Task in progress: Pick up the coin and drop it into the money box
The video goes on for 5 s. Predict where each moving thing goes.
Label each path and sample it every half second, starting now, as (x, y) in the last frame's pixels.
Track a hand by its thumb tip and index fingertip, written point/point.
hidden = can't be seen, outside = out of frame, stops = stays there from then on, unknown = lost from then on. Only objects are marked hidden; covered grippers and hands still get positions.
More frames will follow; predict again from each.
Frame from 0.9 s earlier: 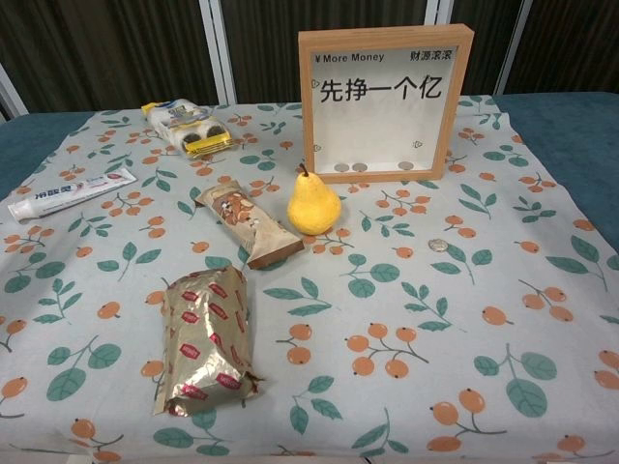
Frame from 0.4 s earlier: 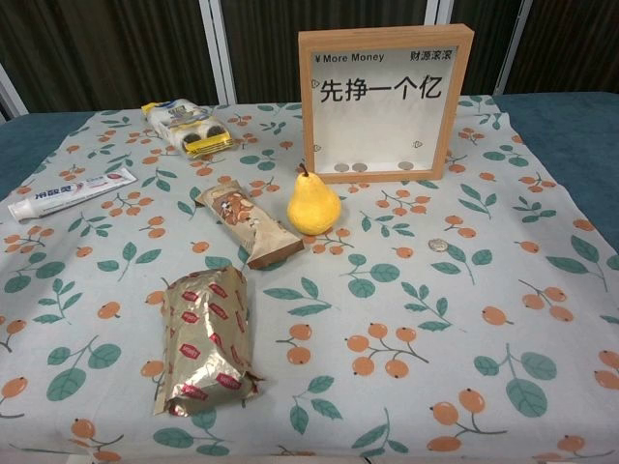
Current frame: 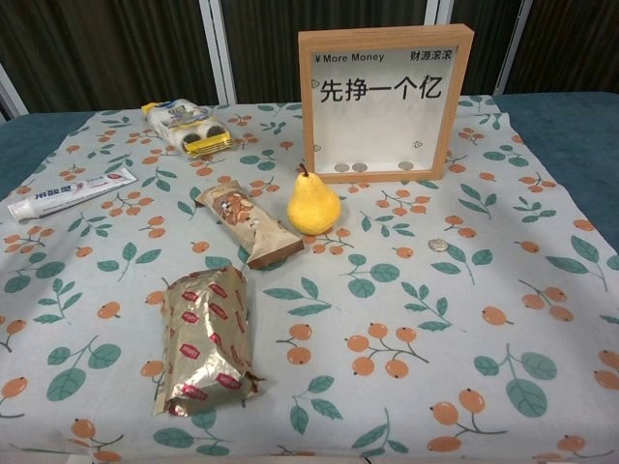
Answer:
small silver coin: (438, 246) (438, 246) (438, 246) (438, 246) (438, 245) (436, 243) (442, 247) (449, 250) (452, 252) (451, 252) (451, 247)
five-fingered robot hand: outside (519, 251)/(463, 158) (482, 266)/(441, 203) (460, 261)/(439, 226) (449, 258)/(436, 240) (447, 256)/(430, 241) (447, 256)/(438, 246) (448, 255)/(445, 248) (448, 257)/(442, 243) (447, 256)/(440, 241) (448, 249)/(448, 242)

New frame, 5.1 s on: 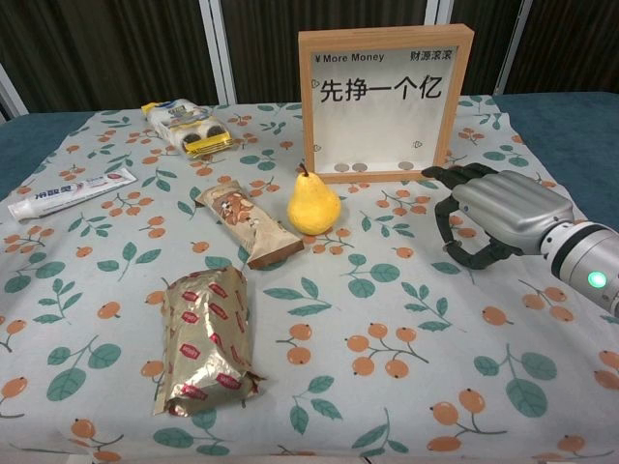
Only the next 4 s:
small silver coin: (452, 246) (456, 231) (472, 70) hidden (400, 9) (399, 15) (390, 22) (388, 24) (386, 28)
five-fingered robot hand: (449, 247)/(450, 242) (452, 232)/(454, 227) (471, 70)/(473, 61) outside (399, 9)/(403, 1) (398, 15)/(402, 6) (387, 22)/(392, 12) (385, 24)/(389, 14) (383, 27)/(383, 16)

